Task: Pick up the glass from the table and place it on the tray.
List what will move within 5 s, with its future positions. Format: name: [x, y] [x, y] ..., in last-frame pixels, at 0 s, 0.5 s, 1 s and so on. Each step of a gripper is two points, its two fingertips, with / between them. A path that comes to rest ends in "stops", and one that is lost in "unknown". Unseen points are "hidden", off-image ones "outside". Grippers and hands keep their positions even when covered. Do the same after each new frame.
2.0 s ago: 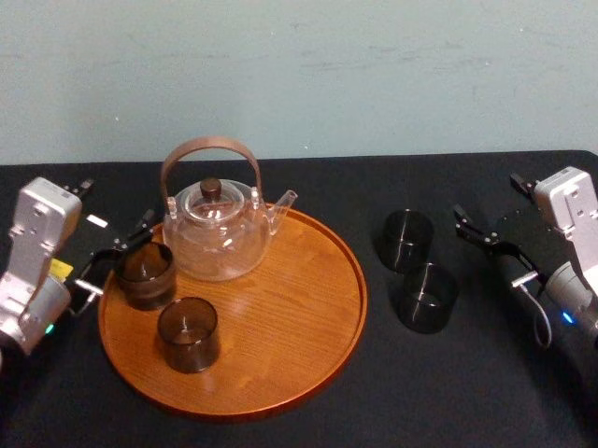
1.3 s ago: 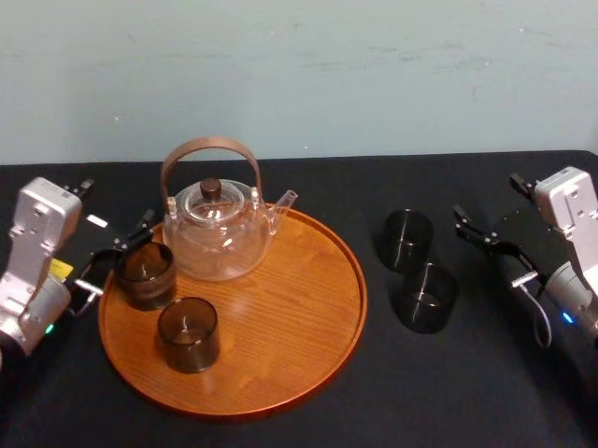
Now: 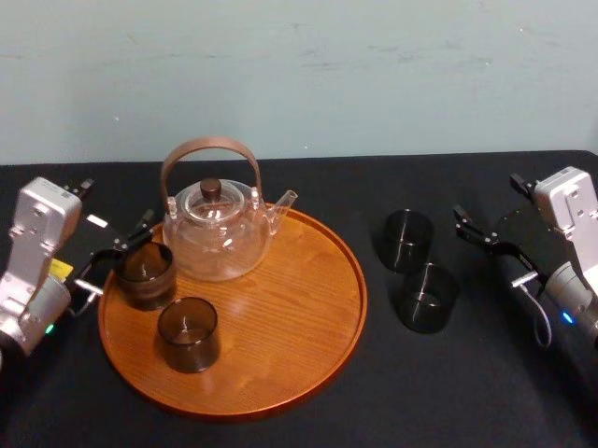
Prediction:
robot's right gripper: [460, 205]/[513, 178] [452, 209]/[503, 181] [429, 233]/[479, 201] [402, 275]/[450, 240] [414, 289]/[462, 256] [417, 299]/[465, 268] [418, 310]/[465, 280] [412, 313]/[457, 284] [401, 306]/[444, 278] [393, 304]/[435, 276] [395, 303]/[433, 276]

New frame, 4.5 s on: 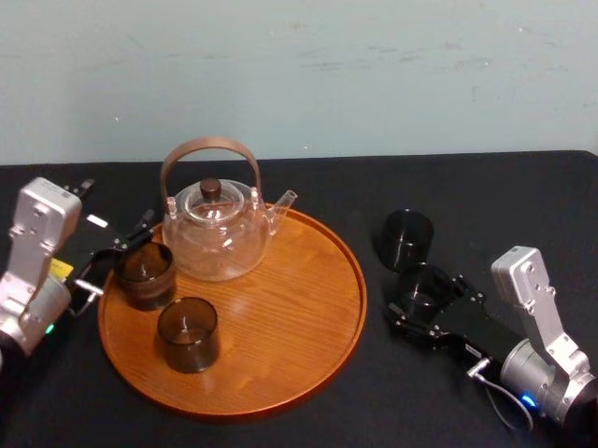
smoky glass cup: [422, 297] [416, 294] [410, 292] [396, 291] [347, 294] [305, 311] [290, 316] [287, 321] stops
robot's right gripper: [393, 304]/[435, 276] [395, 303]/[433, 276] [393, 302]/[431, 276] [368, 297]/[406, 265] [317, 307]/[352, 270] [277, 325]/[310, 285] [264, 332]/[295, 290] [262, 337]/[293, 295] [262, 336]/[294, 295] [261, 339]/[296, 294] [266, 324]/[302, 278]

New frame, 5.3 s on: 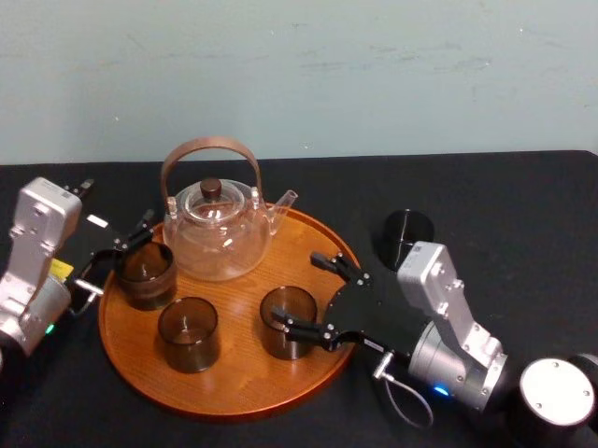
robot's right gripper: [275, 303]/[312, 255] [316, 288]/[357, 243] [400, 278]/[446, 243] [433, 270]/[480, 244] [426, 253]/[471, 231] [405, 250]/[448, 225] [392, 245]/[433, 220] [382, 244]/[422, 219] stops

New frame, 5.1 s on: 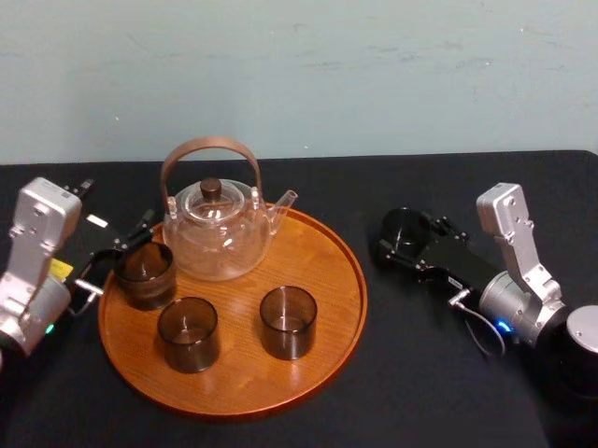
smoky glass cup: [405, 239] [394, 230] [383, 226] [372, 228] [369, 229] [364, 225] [354, 225] [337, 233] [320, 241] [315, 246] [311, 251]
robot's right gripper: [384, 239]/[421, 216] [374, 230]/[411, 204] [360, 227]/[398, 198] [347, 230]/[384, 198] [349, 234]/[386, 203] [347, 228]/[383, 196] [333, 228]/[368, 196] [314, 239]/[348, 206] [299, 249]/[332, 215] [292, 254]/[324, 220] [291, 258]/[323, 224]

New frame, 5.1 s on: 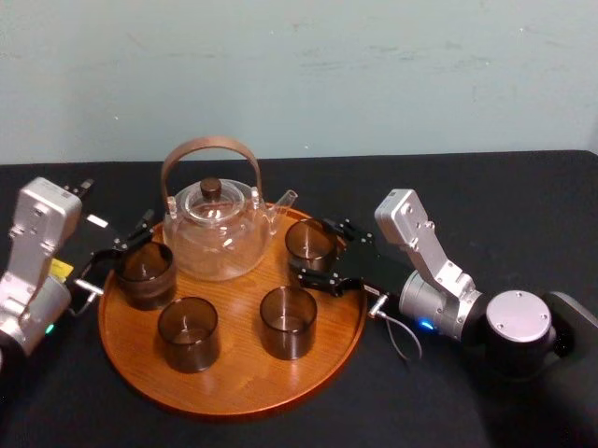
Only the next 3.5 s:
robot's right gripper: [291, 258]/[323, 224] [290, 260]/[325, 223] [290, 259]/[325, 222] [298, 240]/[335, 202] [341, 231]/[382, 193] [390, 235]/[435, 202] stops

